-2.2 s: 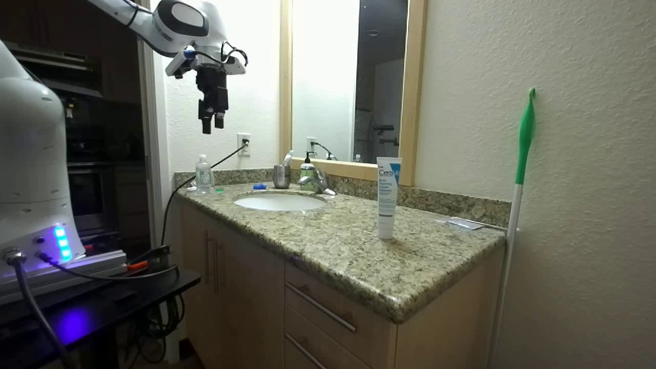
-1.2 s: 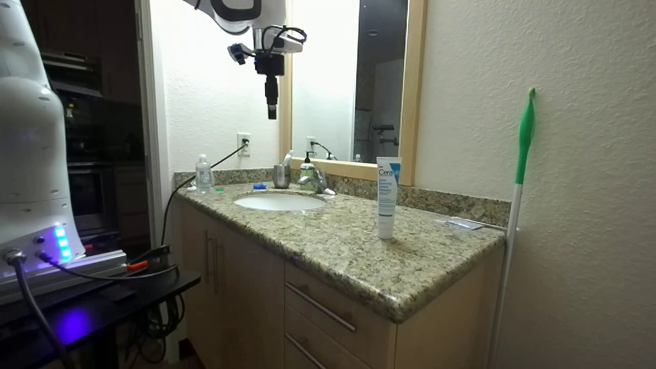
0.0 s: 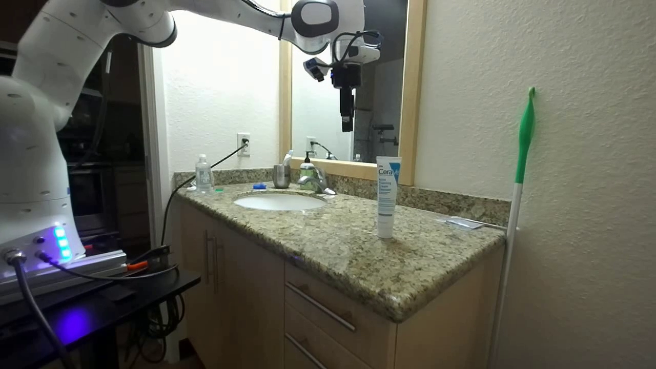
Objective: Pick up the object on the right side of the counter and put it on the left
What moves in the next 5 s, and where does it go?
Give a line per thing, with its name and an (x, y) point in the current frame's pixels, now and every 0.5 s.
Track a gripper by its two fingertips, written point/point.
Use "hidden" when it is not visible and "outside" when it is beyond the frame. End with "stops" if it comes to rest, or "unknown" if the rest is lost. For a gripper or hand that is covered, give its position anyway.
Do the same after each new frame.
white CeraVe tube: (386, 197) (386, 197) (386, 197) (386, 197) (386, 197) (385, 187) (382, 167) (379, 149) (374, 135) (369, 132) (361, 143)
gripper: (348, 132)/(349, 132) (362, 126)/(356, 129) (411, 158)/(405, 161) (402, 164)/(396, 167) (396, 170)/(390, 172) (388, 180)/(386, 181) (387, 180)/(387, 180) (377, 122)/(375, 122) (361, 100)/(359, 100) (373, 129)/(369, 129) (365, 130)/(360, 131)

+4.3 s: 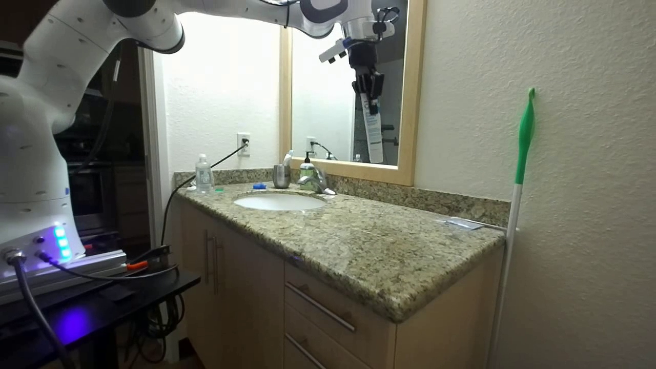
white CeraVe tube: (372, 127) (365, 138) (353, 148) (327, 151) (313, 147) (299, 139) (268, 132) (241, 133) (223, 133) (226, 131) (229, 129)
gripper: (374, 114)/(371, 115) (364, 127)/(360, 128) (360, 134)/(355, 135) (329, 140)/(324, 141) (310, 138)/(305, 139) (303, 130)/(298, 131) (259, 122)/(254, 122) (246, 125)/(241, 125) (223, 114)/(219, 114) (228, 108)/(225, 109) (230, 120)/(226, 120)

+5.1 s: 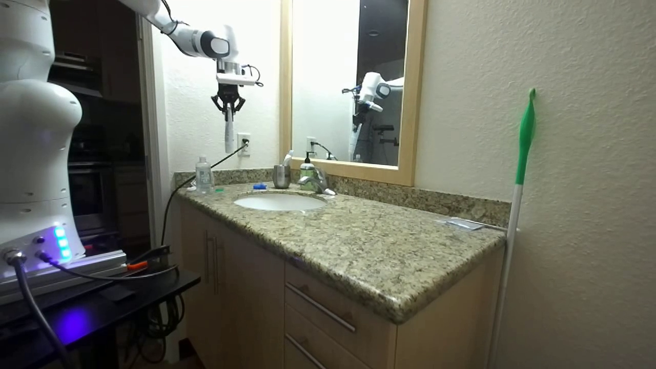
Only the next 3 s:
white CeraVe tube: (230, 129) (228, 139) (227, 150) (227, 157) (230, 164) (233, 167) (235, 167)
gripper: (232, 121)/(228, 121) (233, 129)/(229, 129) (233, 140)/(229, 140) (228, 148)/(225, 148) (232, 160)/(228, 160) (237, 160)/(232, 160) (241, 152)/(225, 152)

